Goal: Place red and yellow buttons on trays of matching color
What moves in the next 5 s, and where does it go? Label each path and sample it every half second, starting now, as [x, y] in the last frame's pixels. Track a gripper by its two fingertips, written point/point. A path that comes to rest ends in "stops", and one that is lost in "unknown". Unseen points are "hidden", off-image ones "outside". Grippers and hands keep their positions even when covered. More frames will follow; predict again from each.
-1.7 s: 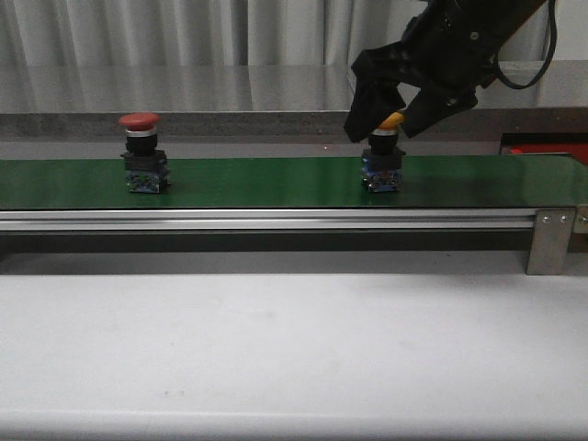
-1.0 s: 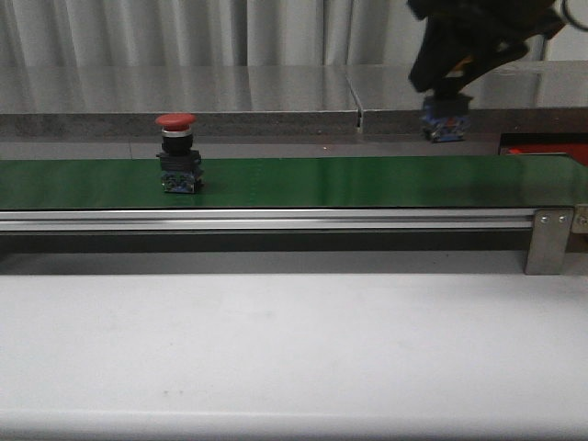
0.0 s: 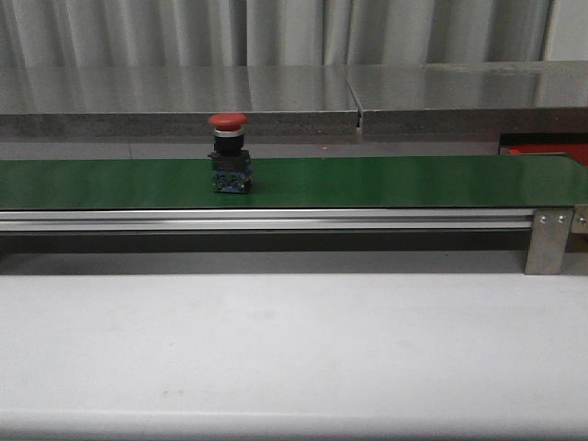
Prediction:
red push button: [230, 153] [255, 153] [280, 153] [307, 152] [334, 152] [359, 152] [385, 152] [404, 151] [505, 55] [560, 58] [571, 143]
robot's right gripper: outside outside outside outside outside [440, 108]/[488, 107] [379, 130]/[422, 127] [382, 135]/[408, 133] [463, 32]/[489, 34] [562, 32]/[585, 35] [548, 123]/[570, 126]

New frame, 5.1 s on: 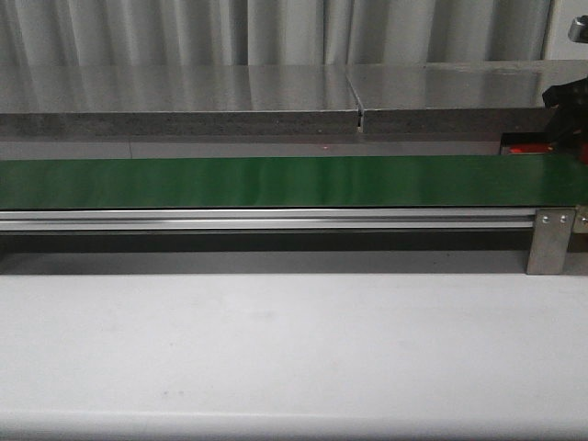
robot's right gripper: [546, 131]/[569, 134] [548, 140]/[570, 143] [544, 142]/[576, 147] [553, 86]/outside outside outside outside outside stops

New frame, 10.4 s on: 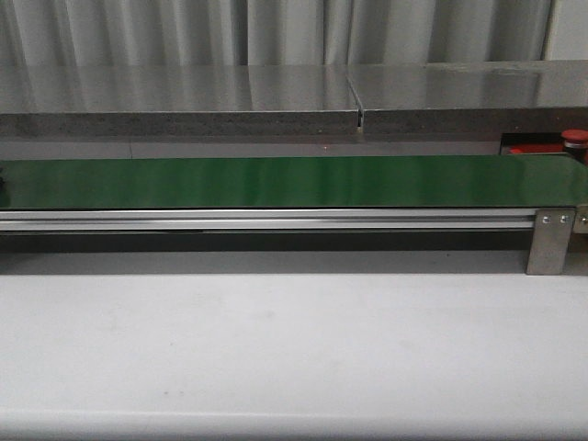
yellow push button: [0, 155] [2, 153] [26, 153] [54, 153] [83, 152] [108, 152] [133, 152] [160, 152] [189, 152] [216, 152] [242, 152]

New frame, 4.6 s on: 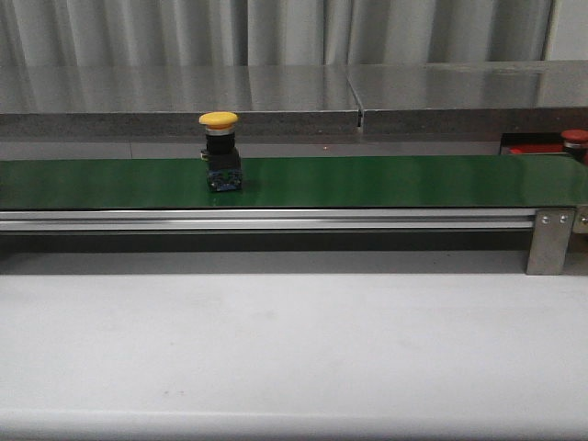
yellow push button: [221, 152] [248, 152] [274, 152] [300, 151] [327, 151] [354, 151] [382, 151] [410, 151] [432, 123] [450, 101] hidden
red push button: hidden hidden [0, 155] [20, 155] [40, 155] [62, 154] [89, 154] [116, 153] [142, 153] [169, 153] [195, 153]
robot's right gripper: outside outside outside outside outside outside [464, 78]/[512, 83] [412, 124]/[455, 126] [407, 131]/[434, 132] [443, 50]/[468, 54] outside

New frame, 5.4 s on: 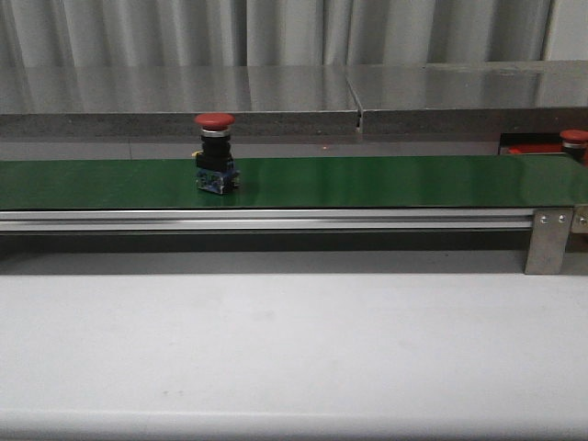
red push button: [216, 153] [241, 153] [267, 153] [294, 152] [321, 152] [350, 152] [378, 152] [403, 151] [427, 151] [513, 75] [586, 0]
robot's right gripper: outside outside outside outside outside outside [490, 88]/[528, 86] [426, 122]/[459, 122] [411, 133]/[437, 134] [469, 69]/[493, 75] outside

